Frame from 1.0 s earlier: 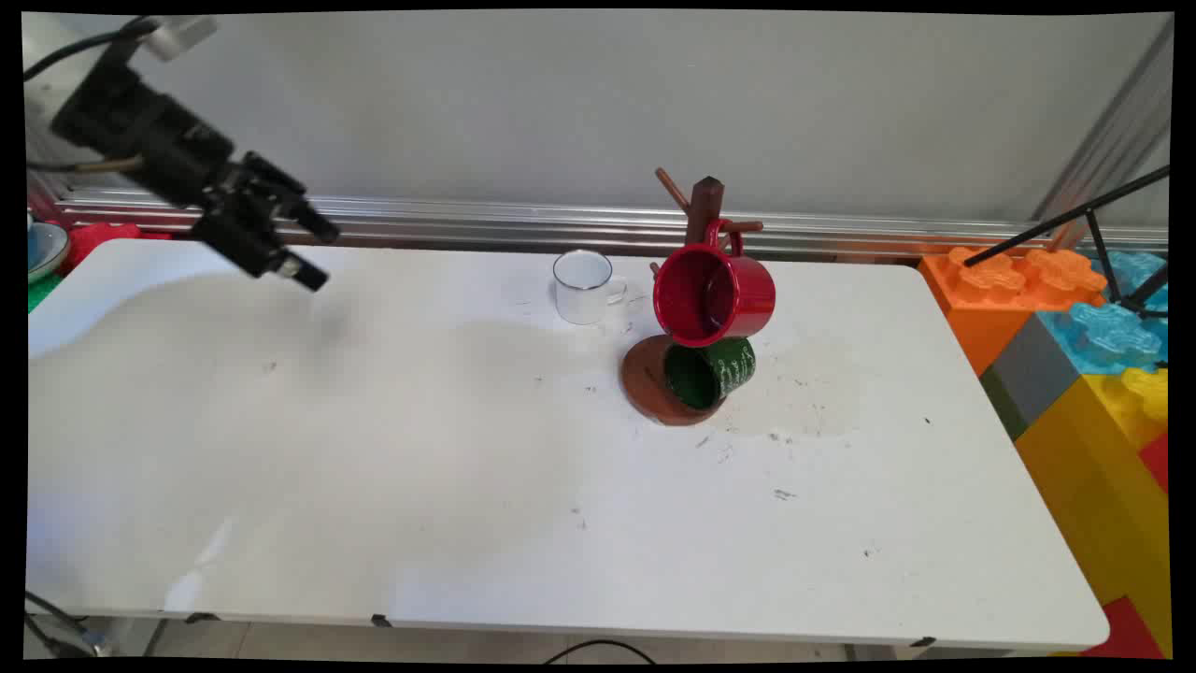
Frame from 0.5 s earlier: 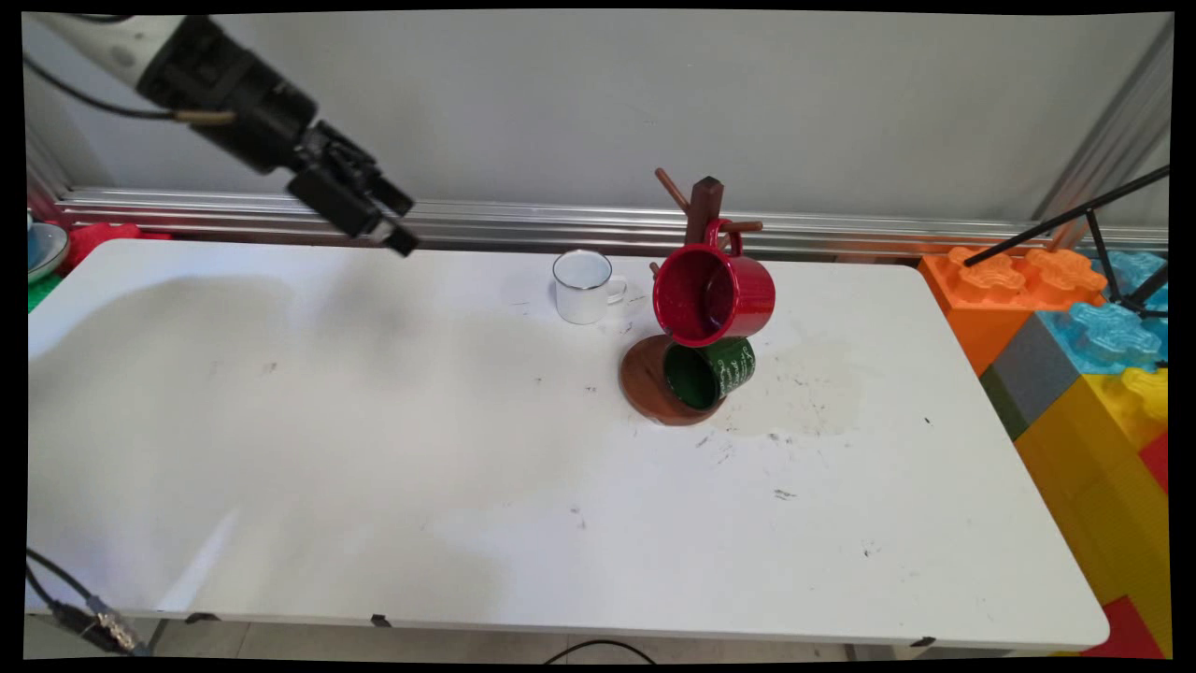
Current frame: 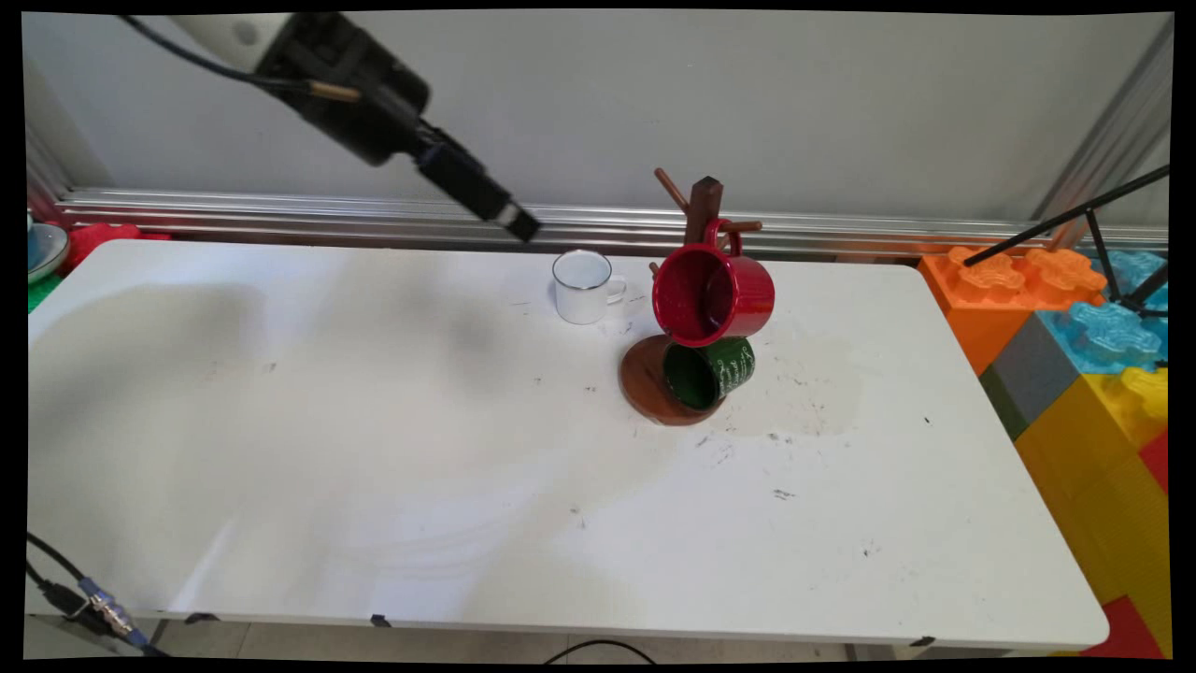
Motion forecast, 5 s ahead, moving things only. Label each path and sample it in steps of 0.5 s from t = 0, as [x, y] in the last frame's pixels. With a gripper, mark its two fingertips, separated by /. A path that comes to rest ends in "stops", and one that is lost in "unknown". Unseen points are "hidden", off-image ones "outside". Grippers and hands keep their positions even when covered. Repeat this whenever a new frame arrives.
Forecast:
red mug: [714, 293] [714, 293] [714, 293] [714, 293] [714, 293] [714, 293] [714, 293] [729, 302] [736, 305] [738, 294] [747, 278]
black robot gripper: [534, 236]/[534, 224] [641, 251]/[631, 242] [725, 277]/[699, 269] [759, 314]/[719, 299] [771, 341]/[723, 315] [783, 357]/[727, 320] [791, 365]/[730, 323] [773, 350]/[741, 326] [761, 337]/[748, 326] [764, 323]/[753, 315] [776, 303]/[764, 295]

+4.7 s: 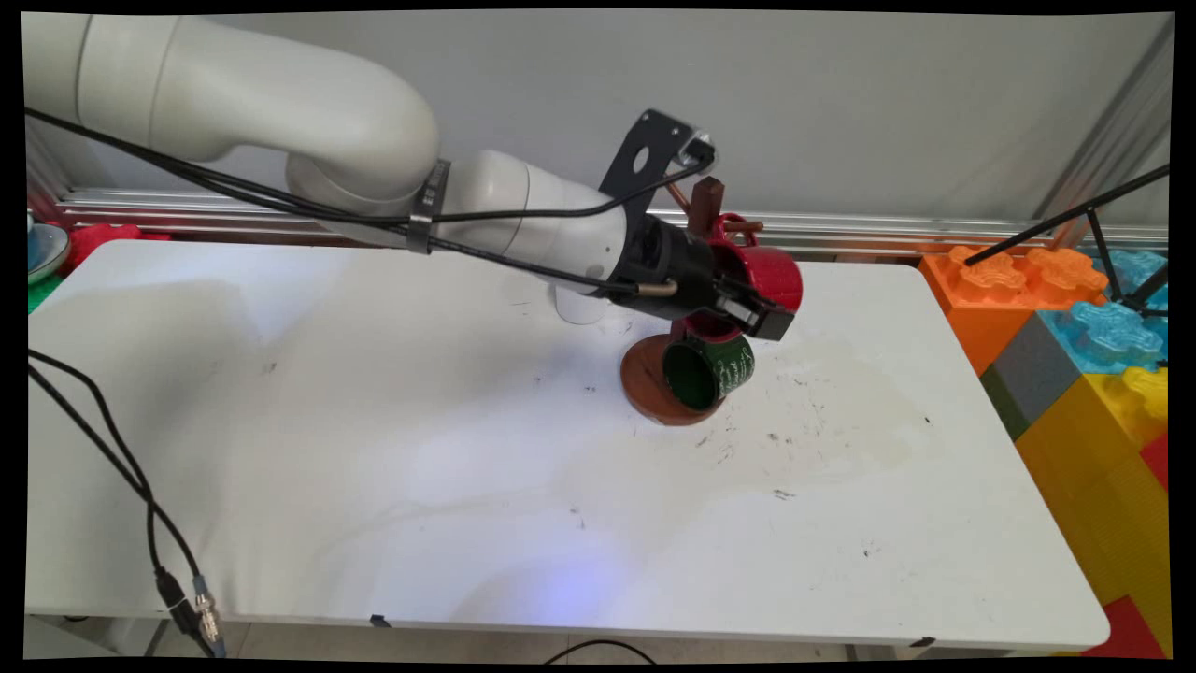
red mug: [742, 286] [752, 270] [761, 261] [771, 262] [771, 272] [723, 265] [638, 272] [545, 283] [483, 295] [483, 309] [498, 323]
black robot gripper: [768, 312]/[757, 305] [782, 295]/[771, 287] [790, 287]/[778, 279] [797, 290]/[785, 282] [796, 300]/[785, 292] [737, 295]/[729, 284] [643, 307]/[639, 295] [542, 323]/[543, 312] [473, 338]/[478, 326] [469, 348]/[475, 337] [482, 358]/[488, 349]

